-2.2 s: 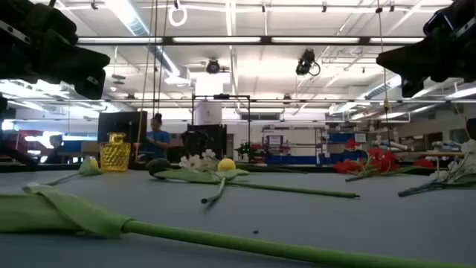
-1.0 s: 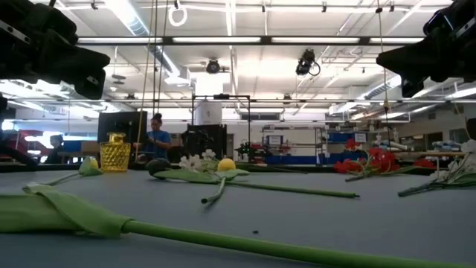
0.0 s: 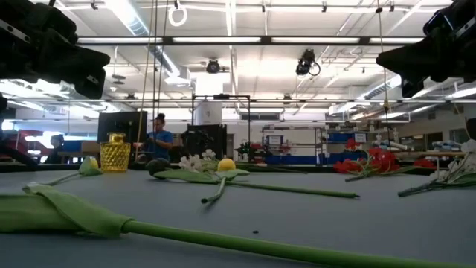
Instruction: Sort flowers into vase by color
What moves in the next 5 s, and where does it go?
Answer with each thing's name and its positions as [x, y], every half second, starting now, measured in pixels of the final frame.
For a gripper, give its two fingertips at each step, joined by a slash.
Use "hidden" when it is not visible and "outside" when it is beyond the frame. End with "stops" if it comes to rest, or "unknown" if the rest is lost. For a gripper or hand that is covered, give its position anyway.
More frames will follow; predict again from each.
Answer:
robot's left gripper: [106, 59]/[104, 58] [115, 43]/[113, 41] [121, 47]/[120, 45] [130, 39]/[128, 32] [139, 41]/[136, 25] [139, 44]/[137, 27] [138, 46]/[136, 29] [136, 51]/[134, 35] [137, 55]/[134, 41] [140, 65]/[137, 52] [140, 66]/[137, 54]
robot's right gripper: [377, 60]/[375, 63] [371, 50]/[370, 53] [367, 51]/[366, 55] [344, 14]/[344, 18] [332, 38]/[336, 43] [361, 70]/[390, 81] outside outside outside outside outside

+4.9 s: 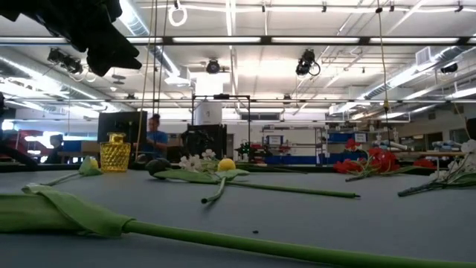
red flower sprig: hidden hidden hidden hidden hidden hidden hidden hidden hidden [435, 85] [372, 61]
tulip with thick green stem: [126, 226] [126, 226] [126, 226] [126, 226] [126, 226] [126, 226] [126, 226] [132, 223] [137, 220] stops
robot's left gripper: [140, 66]/[137, 54] [140, 66]/[137, 54] [140, 66]/[137, 55] [139, 67]/[136, 56] [140, 67]/[136, 56] [139, 68]/[136, 57] [139, 68]/[136, 57] [139, 68]/[136, 57] [140, 68]/[136, 57] [141, 66]/[137, 56] [155, 59]/[151, 48]

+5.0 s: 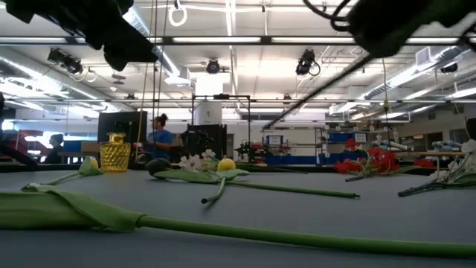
red flower sprig: [368, 60] [299, 34] [260, 18] [245, 22] [222, 28] [197, 34] [188, 27] [190, 23] [180, 21] [166, 19] [153, 17]
robot's left gripper: [157, 59]/[152, 47] [185, 36]/[178, 22] [230, 30]/[226, 19] [237, 28]/[225, 15] [237, 34]/[230, 27] [222, 26]/[221, 25] outside outside outside outside [160, 8]/[160, 7]
robot's right gripper: outside outside outside outside outside outside outside outside/[252, 8] outside outside/[243, 6] outside/[219, 2]

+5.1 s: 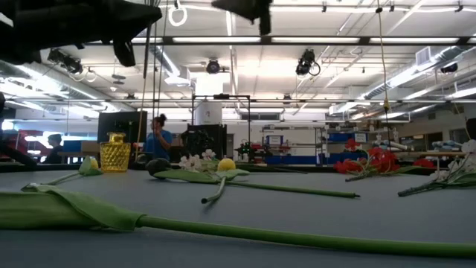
red flower sprig: [150, 16] [154, 22] [158, 29] [166, 30] [173, 30] [172, 27] [163, 31] [152, 38] [145, 40] [144, 35] [143, 36]
robot's left gripper: [161, 12]/[161, 11] [164, 22]/[163, 21] [167, 44]/[166, 41] [172, 52]/[170, 39] [177, 50]/[177, 49] [174, 46]/[174, 46] [161, 49]/[161, 49] [151, 69]/[151, 69] [144, 64]/[145, 64] [145, 63]/[145, 63] [143, 66]/[143, 66]
robot's right gripper: outside/[210, 10] outside/[169, 14] [156, 22]/[157, 24] [161, 31]/[161, 33] [166, 33]/[167, 34] [169, 32]/[178, 44] [193, 29]/[203, 42] [221, 43]/[231, 58] [191, 25]/[199, 38] [160, 31]/[167, 44] [149, 46]/[157, 57]

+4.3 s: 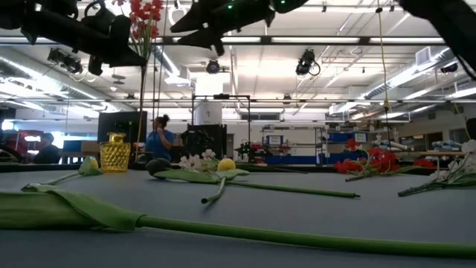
red flower sprig: [145, 34] [143, 35] [142, 37] [140, 39] [122, 45] [115, 52] [116, 22] [138, 15] [139, 48] [132, 54] [124, 50]
robot's left gripper: [145, 63]/[145, 63] [143, 66]/[143, 66] [140, 66]/[140, 66] [138, 67]/[138, 67] [121, 71]/[121, 71] [117, 78]/[117, 78] [129, 53]/[129, 53] [146, 29]/[146, 29] [139, 75]/[139, 75] [133, 80]/[133, 80] [122, 78]/[122, 78]
robot's right gripper: [169, 28]/[176, 41] [152, 37]/[159, 49] [150, 48]/[157, 59] [150, 54]/[157, 64] [151, 56]/[157, 67] [156, 62]/[162, 73] [157, 59]/[162, 70] [162, 30]/[162, 44] [162, 39]/[162, 53] [161, 42]/[162, 56] [161, 43]/[161, 56]

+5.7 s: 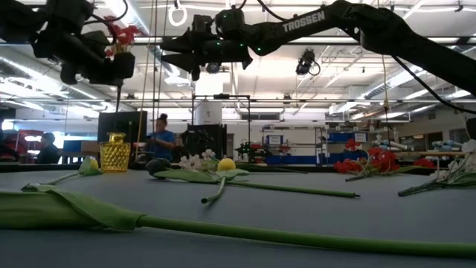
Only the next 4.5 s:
red flower sprig: [121, 60] [121, 74] [116, 91] [113, 98] stops
robot's left gripper: [122, 84]/[122, 84] [123, 95]/[123, 95] [114, 114]/[120, 113] [107, 121]/[117, 120] [101, 112]/[117, 110] [105, 98]/[118, 91] [131, 83]/[142, 71] [152, 82]/[162, 68] [159, 89]/[169, 74] [105, 99]/[108, 82]
robot's right gripper: [161, 43]/[161, 55] [160, 41]/[160, 53] [156, 44]/[156, 57] [155, 45]/[155, 58] [160, 47]/[162, 61] [183, 54]/[187, 68] [193, 61]/[197, 75] [222, 67]/[229, 80] [244, 82]/[257, 95] [235, 118]/[250, 130]

